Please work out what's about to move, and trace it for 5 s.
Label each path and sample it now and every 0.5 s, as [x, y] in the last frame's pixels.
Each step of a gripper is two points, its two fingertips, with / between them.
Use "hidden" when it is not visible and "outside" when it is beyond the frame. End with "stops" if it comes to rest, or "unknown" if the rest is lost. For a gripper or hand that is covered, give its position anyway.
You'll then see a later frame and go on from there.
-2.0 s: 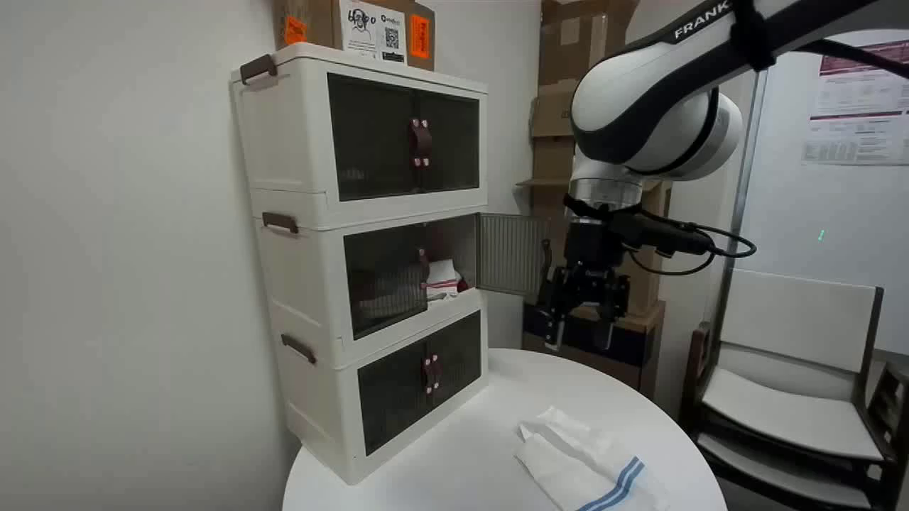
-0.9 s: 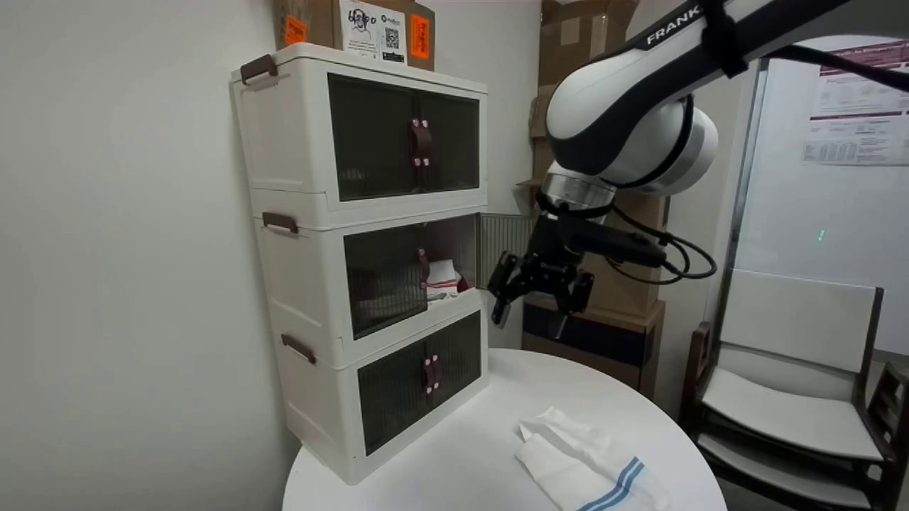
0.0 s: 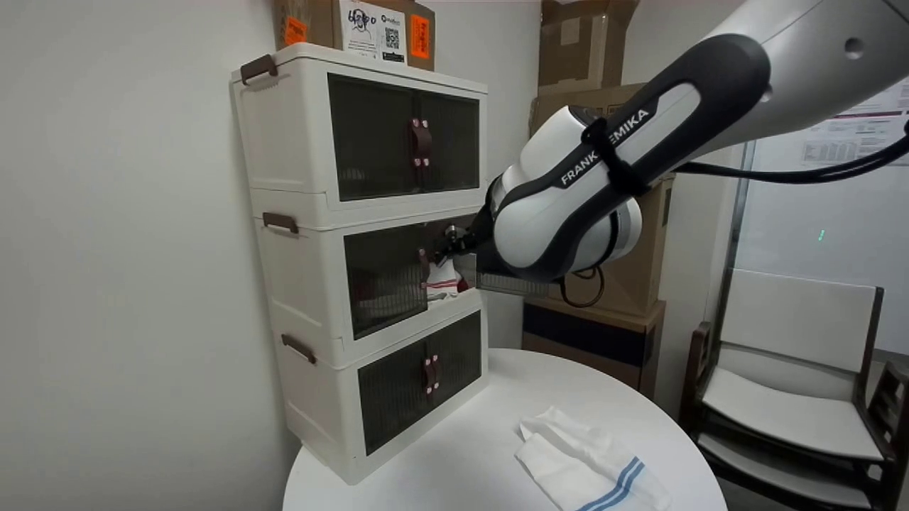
gripper: [478, 269]/[435, 262] [487, 261]/[449, 256] [491, 245]/[455, 247] [485, 232]/[447, 232] [468, 261]/[426, 261] [434, 301]/[390, 300] [432, 284]/[391, 282] [443, 279]/[402, 279] [440, 275]/[400, 276] [448, 268]/[409, 267] [442, 265]/[415, 264]

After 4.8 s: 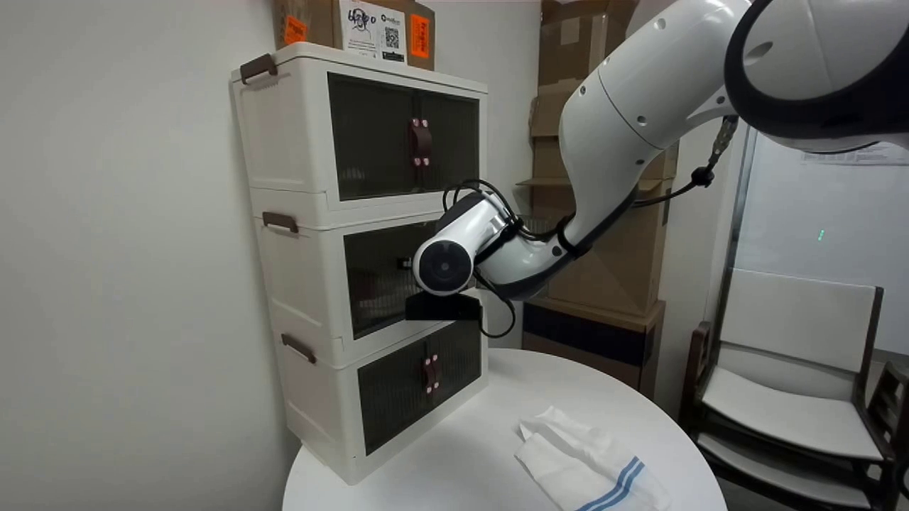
gripper: [450, 264]/[415, 263] [435, 268]/[421, 268] [430, 270]/[427, 270] [440, 275]/[437, 275] [450, 285]/[437, 283] [452, 310]/[415, 300] [473, 319]/[433, 304] [520, 310]/[481, 300] [515, 244]/[479, 235] [501, 197]/[468, 190] [487, 199]/[457, 198]

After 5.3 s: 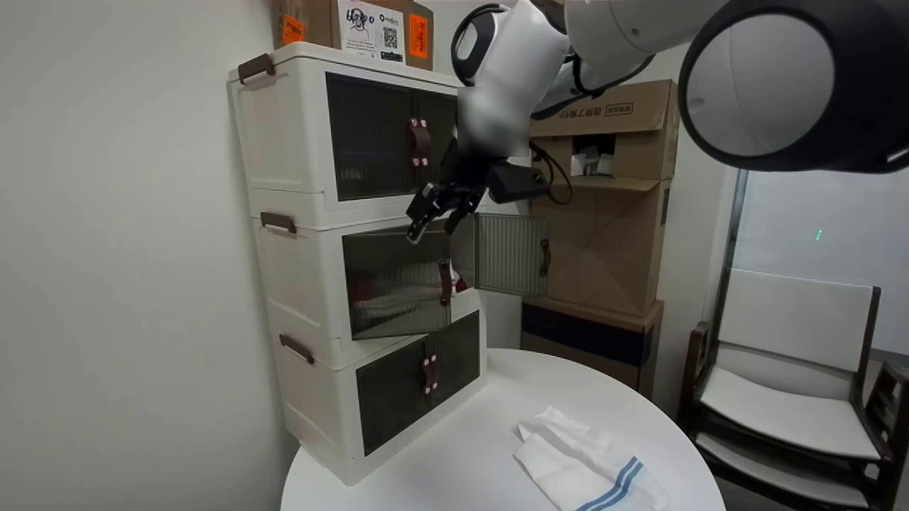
gripper: [451, 232]/[418, 240] [435, 238]/[401, 252] [447, 154]/[412, 166] [468, 162]/[435, 178] [469, 213]/[437, 229] [474, 225]/[445, 244] [482, 267]/[467, 293] [484, 254]/[477, 286] [483, 238]/[477, 271] [476, 240]/[471, 273] [468, 232]/[463, 266]

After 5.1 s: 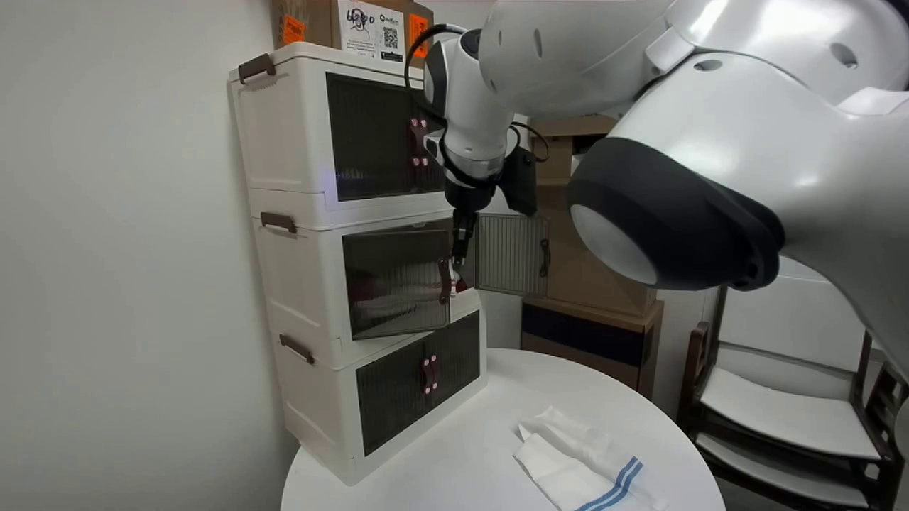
translucent ribbed cabinet door with brown handle: [398, 284] [398, 284] [398, 284] [398, 284] [398, 284] [398, 284] [398, 285] [392, 290] [379, 297] [371, 302] [371, 302]
gripper: [466, 229]/[461, 263] [454, 226]/[450, 260] [443, 229]/[439, 264] [439, 231]/[436, 266] [447, 230]/[444, 264] [453, 245]/[451, 279] [447, 250]/[446, 285] [444, 264]/[441, 299] [433, 279]/[424, 313] [412, 296]/[395, 330] [411, 295]/[392, 328]

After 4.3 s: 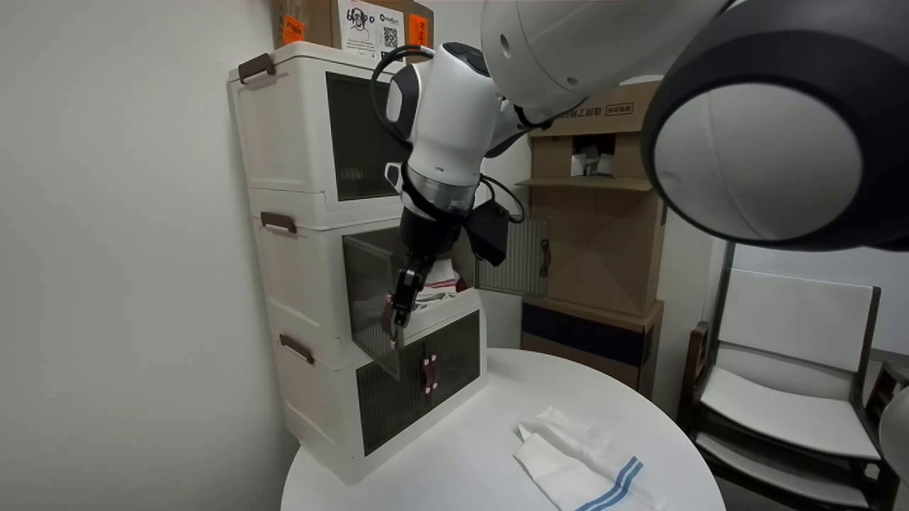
gripper: [418, 292]/[404, 325] [407, 297]/[388, 329] [442, 292]/[423, 324] [482, 264]/[462, 294] [525, 213]/[502, 243] [522, 214]/[500, 244] [529, 194]/[504, 223] [560, 167]/[540, 196] [566, 198]/[554, 224] [559, 211]/[549, 235] [560, 205]/[547, 227]

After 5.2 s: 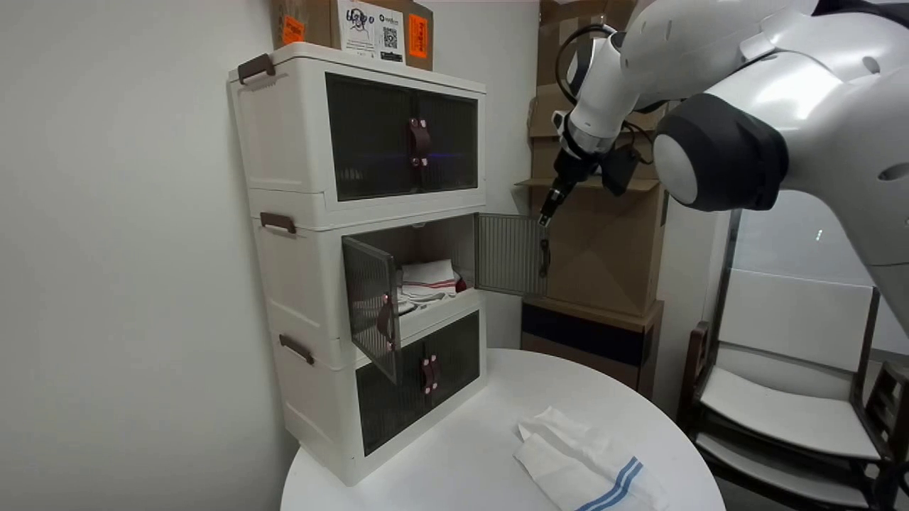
translucent ribbed cabinet door with brown handle: [513, 254] [513, 254] [513, 254] [513, 254] [511, 254] [503, 257] [492, 260] stops
gripper: [559, 204]/[545, 226] [557, 210]/[542, 231] [556, 213]/[541, 234] [557, 217]/[543, 238] [551, 230]/[541, 250] [525, 233]/[519, 255] [492, 221]/[487, 244] [454, 234]/[452, 259] [491, 247]/[491, 273] [541, 223]/[539, 249] [557, 211]/[554, 236]

